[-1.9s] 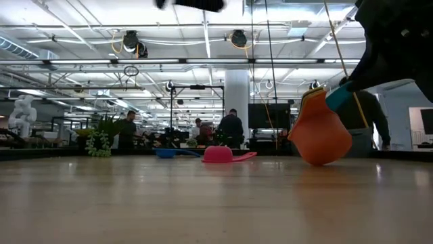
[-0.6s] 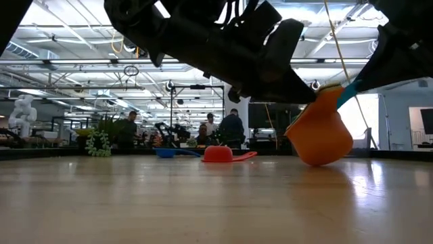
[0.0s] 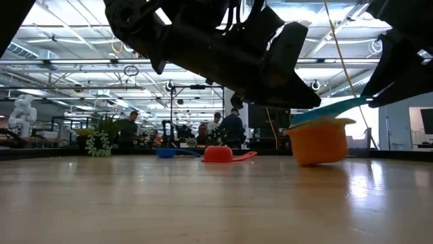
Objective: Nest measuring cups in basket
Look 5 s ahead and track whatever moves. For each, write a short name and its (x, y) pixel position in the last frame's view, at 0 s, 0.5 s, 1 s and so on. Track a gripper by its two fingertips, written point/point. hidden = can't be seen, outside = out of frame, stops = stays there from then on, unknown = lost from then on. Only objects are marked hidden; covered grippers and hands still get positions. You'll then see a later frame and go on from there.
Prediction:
orange measuring cup: (319, 143) (310, 147) (310, 147) (310, 147) (310, 147) (310, 147) (310, 147) (310, 147) (298, 147) (288, 147) (278, 147)
yellow measuring cup: (320, 136) (314, 140) (314, 140) (314, 140) (314, 140) (313, 140) (313, 140) (313, 140) (303, 140) (293, 140) (285, 140)
teal measuring cup: (323, 123) (319, 134) (319, 134) (319, 134) (318, 134) (316, 134) (315, 134) (315, 134) (306, 134) (296, 134) (287, 134)
robot's left gripper: (311, 102)/(317, 100) (307, 111)/(313, 109) (293, 131)/(299, 130) (293, 131)/(298, 130) (293, 131)/(298, 130) (293, 131)/(298, 130) (250, 104)/(255, 104) (218, 105)/(222, 105) (214, 107)/(219, 107) (212, 108)/(216, 109) (199, 114)/(204, 115)
robot's right gripper: (369, 102)/(363, 95) (381, 92)/(365, 78) (397, 129)/(390, 123) (375, 148)/(374, 148) (360, 146)/(360, 146) (351, 143)/(351, 143) (379, 150)/(379, 150) (360, 158)/(360, 158) (327, 154)/(327, 154) (300, 147)/(300, 147) (312, 134)/(312, 134)

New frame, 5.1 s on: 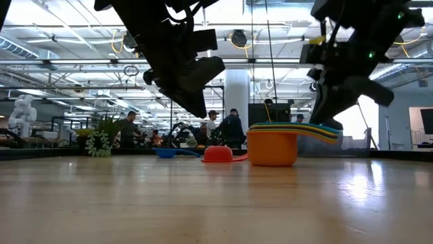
red measuring cup: (222, 155) (222, 155) (222, 155) (222, 155) (222, 155) (222, 155) (220, 155) (221, 154) (221, 154) (222, 153) (228, 143)
robot's left gripper: (200, 115)/(204, 117) (207, 111)/(220, 113) (208, 114)/(221, 116) (206, 133)/(215, 135) (216, 136)/(224, 137) (214, 140)/(221, 141) (202, 147)/(208, 149) (200, 145)/(206, 147) (200, 145)/(206, 147) (200, 145)/(206, 147) (201, 114)/(208, 116)
robot's right gripper: (312, 123)/(312, 123) (314, 97)/(314, 97) (301, 97)/(301, 97) (299, 108)/(299, 108) (295, 125)/(292, 121) (279, 143)/(272, 132) (264, 138)/(257, 127) (272, 149)/(262, 139) (259, 160)/(250, 149) (258, 161)/(257, 160) (256, 135)/(256, 135)

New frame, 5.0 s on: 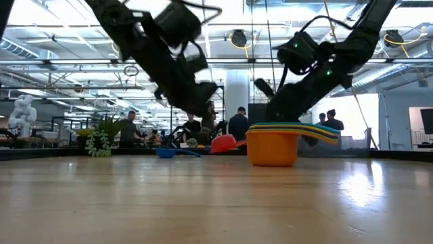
red measuring cup: (228, 143) (238, 106) (244, 85) (242, 57) (239, 21) hidden hidden hidden (223, 1) stops
robot's left gripper: (201, 114)/(208, 116) (201, 80)/(208, 80) (199, 53)/(212, 51) (199, 30)/(212, 21) (189, 24)/(204, 17) (188, 1)/outside (192, 4)/outside outside outside outside (196, 4)/outside
robot's right gripper: (256, 135)/(256, 135) (264, 99)/(264, 99) (269, 73)/(269, 73) (278, 40)/(278, 40) (278, 11)/(278, 11) outside outside outside outside outside outside

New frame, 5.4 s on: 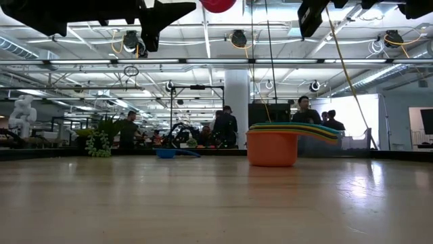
red measuring cup: (223, 1) (223, 2) (223, 2) (223, 1) (224, 1) (225, 1) (225, 1) (223, 1) (220, 6) (219, 15) (217, 21)
robot's left gripper: (195, 5)/outside (214, 10)/outside (210, 10)/outside outside outside outside outside outside outside (193, 12)/(193, 11) (191, 19)/(191, 17)
robot's right gripper: outside outside outside outside outside outside outside outside (312, 10)/outside (309, 34)/outside (278, 24)/outside

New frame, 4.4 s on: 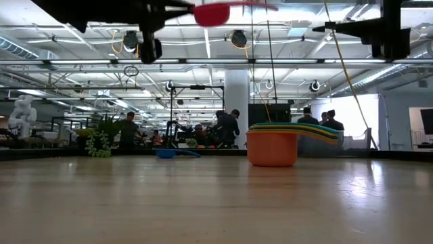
red measuring cup: (219, 13) (217, 22) (217, 19) (218, 7) (218, 4) (220, 6) (230, 15) (238, 9) (246, 4) (277, 19) (292, 27)
robot's left gripper: (193, 10)/(193, 9) (191, 18)/(191, 18) (191, 16)/(191, 14) (193, 4)/(193, 3) (193, 1)/(193, 0) (193, 3)/(193, 0) (197, 15)/outside (189, 9)/outside (187, 13)/outside (185, 10)/outside (185, 10)/outside
robot's right gripper: (313, 29)/outside (283, 23)/outside (265, 22)/outside (264, 5)/outside (263, 1)/outside outside outside (280, 9)/(280, 8) outside outside (337, 2)/(337, 2)

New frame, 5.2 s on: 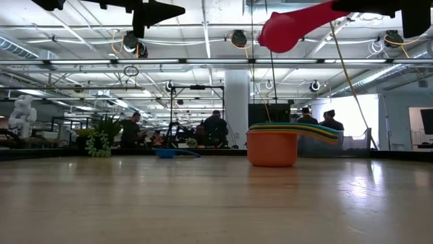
red measuring cup: (292, 26) (288, 51) (283, 76) (279, 100) (284, 108) (284, 110) (282, 111) (282, 118) (286, 128) stops
robot's right gripper: (334, 5)/(334, 5) (323, 32)/(323, 32) (320, 61)/(320, 61) (316, 75)/(316, 75) (316, 82)/(316, 74) (315, 85)/(316, 67) (317, 89)/(316, 69) (322, 108)/(320, 88) (328, 107)/(324, 88) (331, 102)/(327, 88) (320, 22)/(318, 39)

